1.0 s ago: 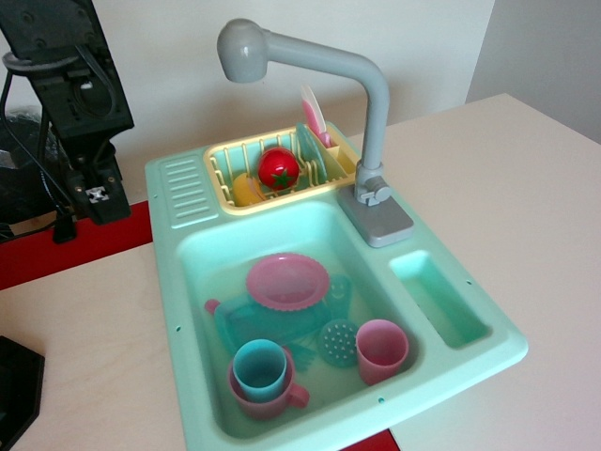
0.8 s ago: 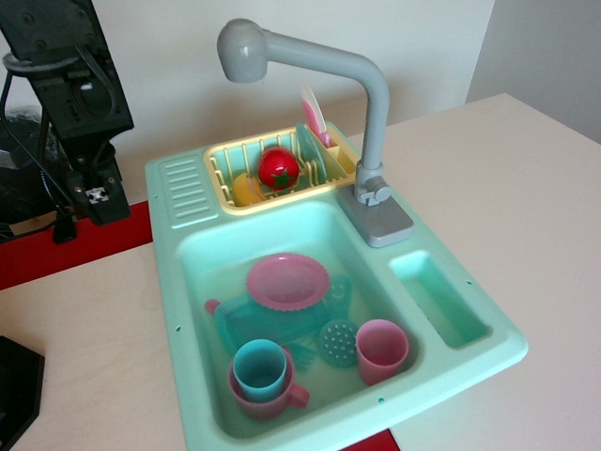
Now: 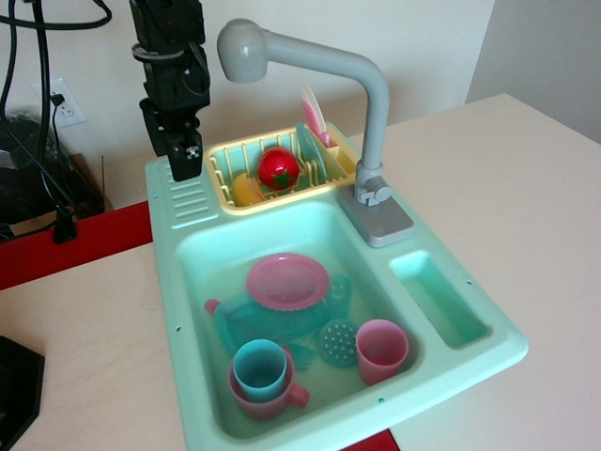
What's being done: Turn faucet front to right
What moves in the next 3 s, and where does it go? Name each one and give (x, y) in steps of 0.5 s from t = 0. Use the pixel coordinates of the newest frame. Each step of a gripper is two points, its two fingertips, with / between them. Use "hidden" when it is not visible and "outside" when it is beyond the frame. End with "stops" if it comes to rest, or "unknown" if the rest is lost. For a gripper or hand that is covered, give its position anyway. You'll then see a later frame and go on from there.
grey toy faucet: (331, 79) (331, 79) (332, 83) (368, 111) (362, 113) stops
black robot gripper: (188, 179)/(180, 172) (225, 186)/(218, 179) (246, 197)/(239, 190) (262, 266)/(258, 256) (226, 220)/(220, 211) (205, 203)/(199, 195) (142, 176)/(133, 169)

